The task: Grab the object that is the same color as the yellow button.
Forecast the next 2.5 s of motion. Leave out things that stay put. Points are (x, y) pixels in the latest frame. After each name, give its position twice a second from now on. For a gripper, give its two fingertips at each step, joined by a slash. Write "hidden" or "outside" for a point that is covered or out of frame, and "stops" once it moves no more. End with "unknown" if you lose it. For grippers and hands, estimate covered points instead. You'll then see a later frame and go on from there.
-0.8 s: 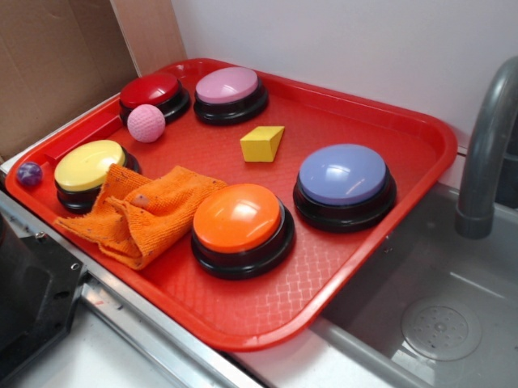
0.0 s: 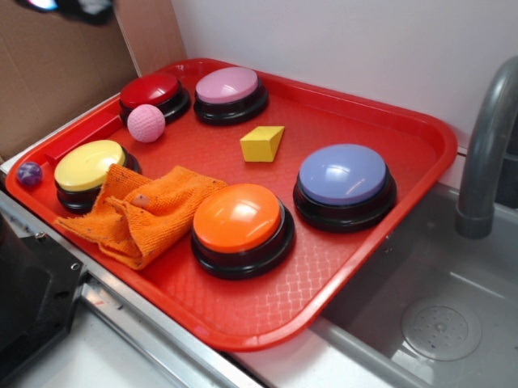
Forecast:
yellow wedge block: (262, 143) (262, 143) (262, 143) (264, 142) (255, 132) (207, 64)
robot's right gripper: (64, 12)/(108, 20) (196, 80)/(249, 83) (232, 133)/(289, 131) (248, 148)/(302, 147) (250, 144)/(289, 148) (210, 61)/(237, 74)

